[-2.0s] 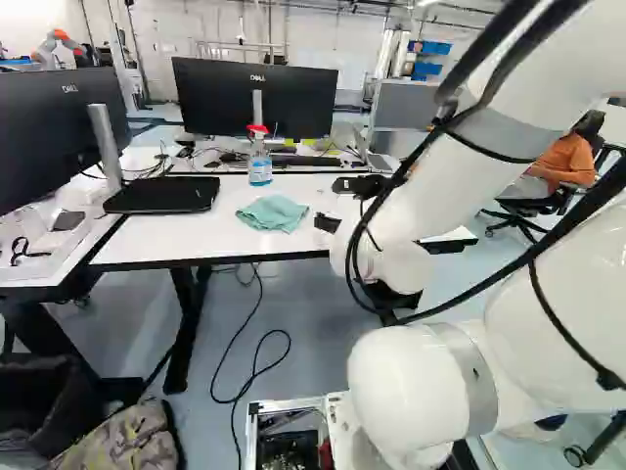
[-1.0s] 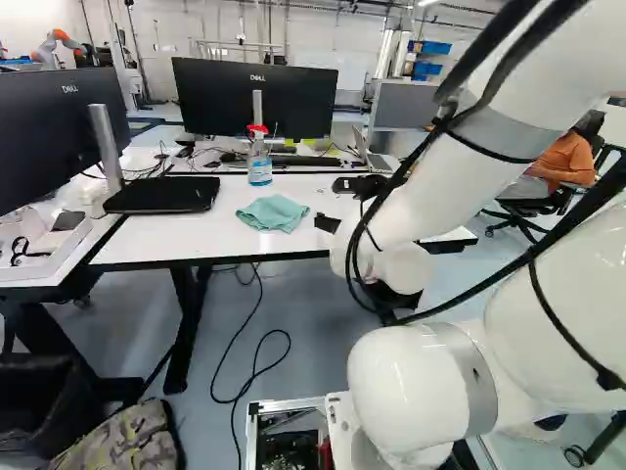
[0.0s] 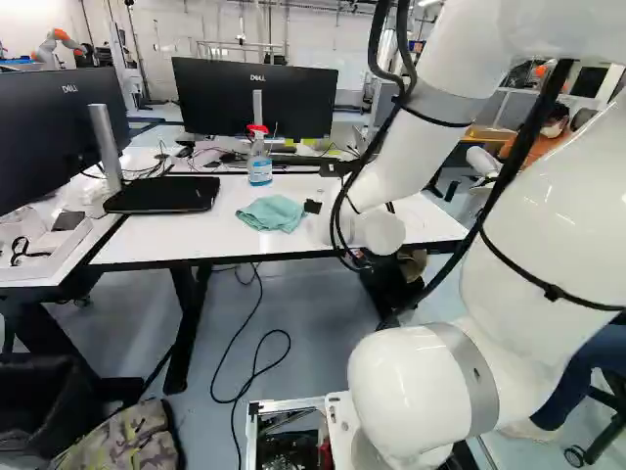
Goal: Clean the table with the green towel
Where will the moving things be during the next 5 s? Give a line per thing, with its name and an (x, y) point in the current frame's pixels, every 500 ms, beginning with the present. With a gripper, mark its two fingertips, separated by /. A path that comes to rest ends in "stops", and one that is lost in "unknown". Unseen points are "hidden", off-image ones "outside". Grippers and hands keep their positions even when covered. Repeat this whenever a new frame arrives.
green towel: (272, 213) (272, 213) (272, 213) (272, 213) (272, 213) (272, 213) (272, 213) (272, 213) (272, 213) (275, 212) (285, 208)
robot's right gripper: (311, 202)/(350, 201) (298, 198)/(335, 196) (284, 193)/(321, 190) (271, 190)/(307, 186) (265, 199)/(301, 194) (266, 204)/(302, 199) (264, 206)/(298, 201) (260, 210)/(294, 204) (264, 210)/(290, 205) (273, 208)/(279, 207) (277, 200)/(282, 200)

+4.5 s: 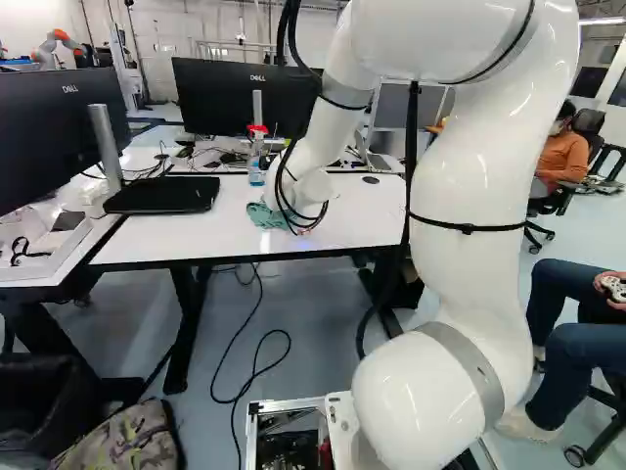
green towel: (275, 212) (285, 208) (294, 203) (306, 199) (313, 194) (316, 193) (318, 193) (319, 193) (319, 193) (321, 193) (325, 192)
robot's right gripper: (273, 208)/(279, 207) (277, 200)/(282, 200) (291, 188)/(295, 188) (304, 185)/(309, 185) (313, 181)/(317, 181) (318, 179)/(322, 179) (317, 187)/(321, 187) (318, 190)/(321, 190) (318, 192)/(322, 192) (318, 189)/(322, 189) (326, 188)/(330, 188)

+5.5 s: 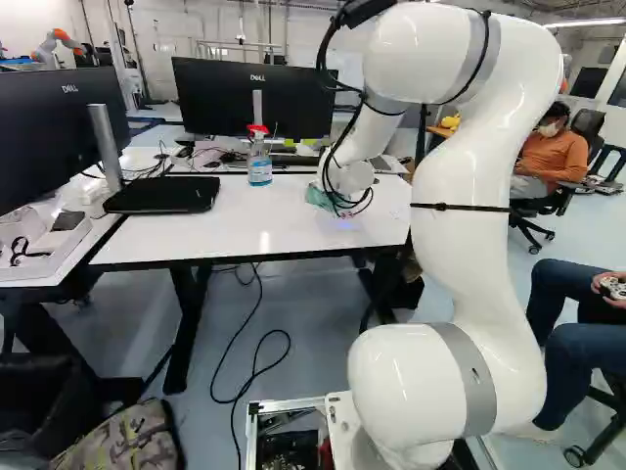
robot's right gripper: (328, 193)/(333, 193) (319, 194)/(323, 194) (321, 190)/(325, 190) (331, 190)/(334, 190) (334, 195)/(338, 195) (325, 197)/(329, 197) (322, 192)/(326, 192) (324, 189)/(328, 189) (323, 187)/(327, 187) (319, 194)/(323, 194) (318, 200)/(322, 199)

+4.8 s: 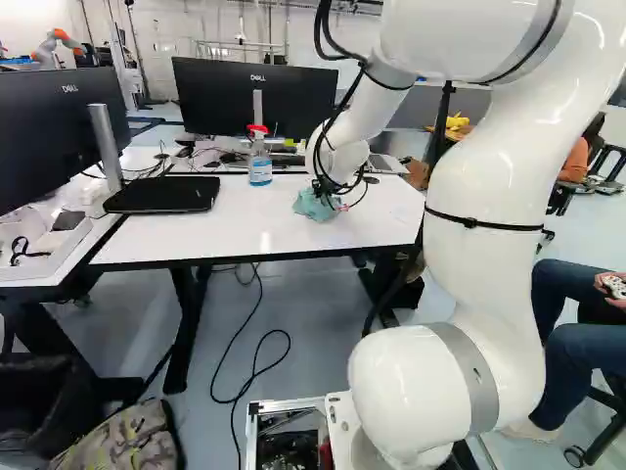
green towel: (317, 203) (318, 197) (319, 192) (320, 190) (322, 189) (322, 189) (322, 189) (322, 189) (324, 190) (326, 190) (328, 192)
robot's right gripper: (318, 198)/(322, 198) (318, 200)/(322, 200) (318, 184)/(322, 184) (321, 177)/(325, 177) (321, 181)/(325, 181) (321, 184)/(325, 184) (321, 187)/(325, 187) (321, 187)/(325, 187) (320, 185)/(324, 185) (326, 186)/(330, 186) (329, 191)/(333, 191)

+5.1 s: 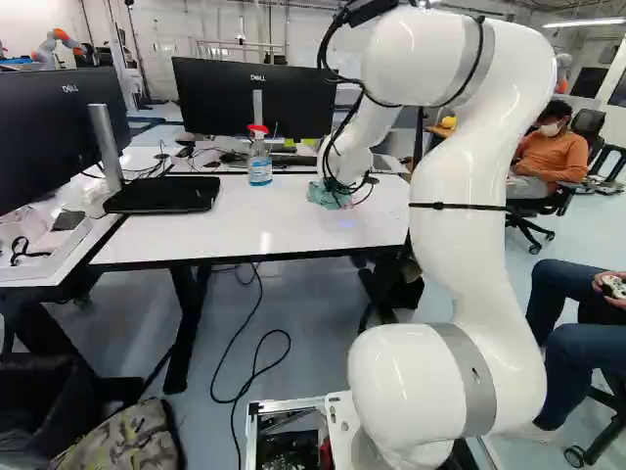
green towel: (329, 193) (324, 193) (317, 189) (318, 186) (326, 189) (328, 193) (323, 194) (319, 191) (318, 188) (324, 190) (331, 194)
robot's right gripper: (329, 192)/(333, 192) (323, 192)/(327, 192) (315, 187)/(319, 187) (318, 183)/(322, 183) (326, 186)/(330, 186) (331, 192)/(335, 192) (322, 193)/(326, 193) (318, 188)/(322, 188) (317, 185)/(321, 185) (323, 187)/(327, 187) (335, 191)/(339, 191)

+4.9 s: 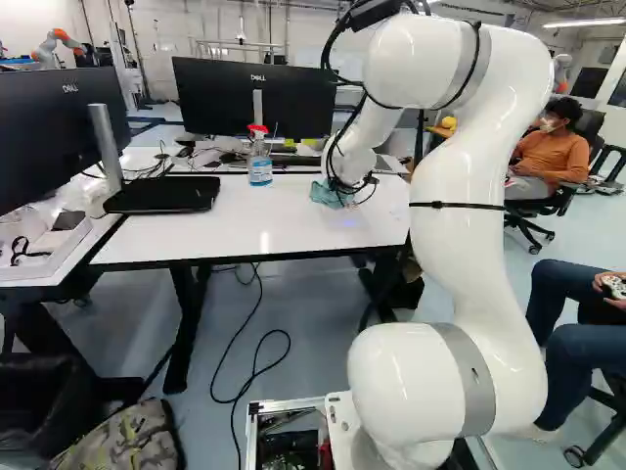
green towel: (332, 193) (331, 196) (325, 198) (324, 198) (325, 198) (326, 199) (327, 200) (329, 201) (337, 202) (350, 204) (363, 205)
robot's right gripper: (333, 190)/(337, 190) (334, 195)/(338, 195) (323, 195)/(327, 195) (324, 191)/(328, 191) (325, 188)/(329, 188) (325, 188)/(329, 188) (325, 191)/(330, 191) (327, 192)/(332, 192) (332, 190)/(337, 189) (346, 194)/(351, 194) (360, 195)/(365, 195)

